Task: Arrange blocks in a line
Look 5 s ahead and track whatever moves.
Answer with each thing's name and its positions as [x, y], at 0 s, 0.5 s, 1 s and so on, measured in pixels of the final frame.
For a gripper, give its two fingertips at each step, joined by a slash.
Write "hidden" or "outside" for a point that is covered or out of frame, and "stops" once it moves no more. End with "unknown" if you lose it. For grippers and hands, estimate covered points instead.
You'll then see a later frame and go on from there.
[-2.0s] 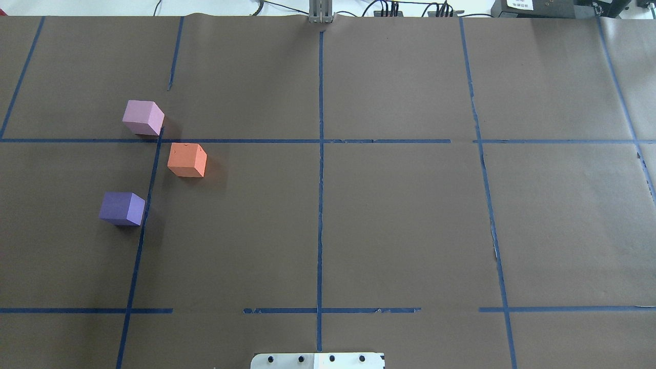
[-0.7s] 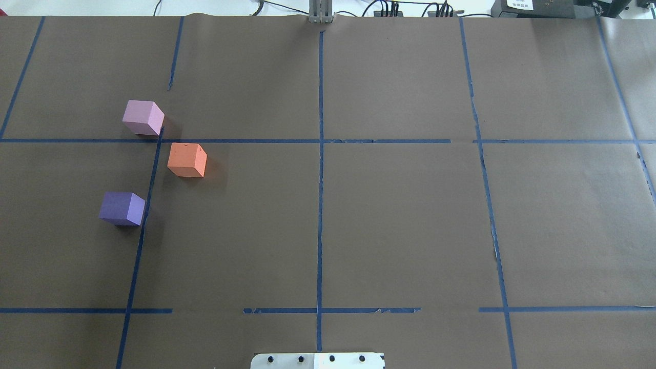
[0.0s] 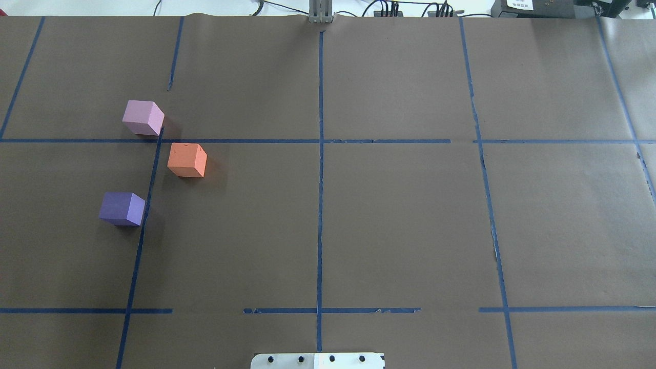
robot's left gripper: outside outside [7, 120]/[51, 123] [100, 135]/[139, 141] [141, 142]/[176, 148] [158, 150]/[195, 149] [163, 156]/[200, 151] [165, 156]/[201, 151] [166, 160]/[202, 159] [166, 162]/[202, 162] [172, 164]/[202, 164]

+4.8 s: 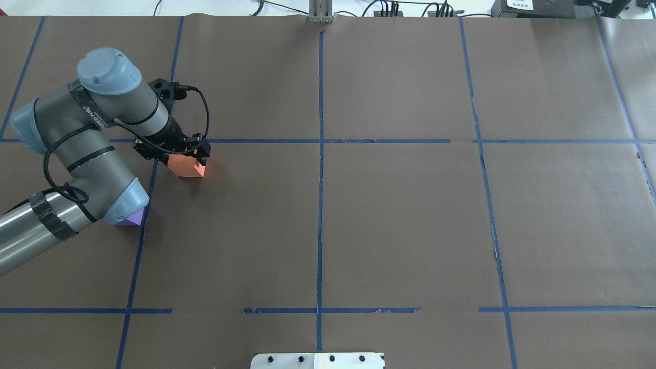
orange block: [188, 160] [184, 150] [138, 122] [104, 126] [109, 139] [121, 153] [126, 160] stops
robot's left gripper: [170, 163]/[202, 163] [175, 162]/[198, 162] [128, 122]/[152, 122] [83, 129]/[108, 131] [98, 143]/[121, 145] [110, 157]/[131, 159] [114, 162]/[135, 164] [116, 164]/[138, 166] [118, 164]/[139, 166] [116, 163]/[142, 166] [113, 162]/[143, 165]

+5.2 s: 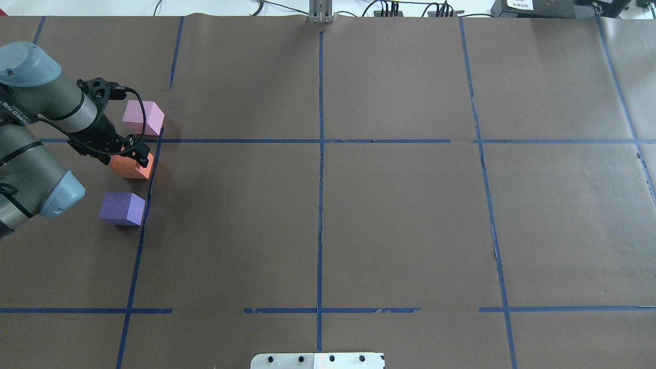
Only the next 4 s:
robot's left gripper: [111, 162]/[143, 165] [108, 157]/[143, 159] [91, 135]/[129, 136] [18, 116]/[59, 116] outside outside outside outside outside

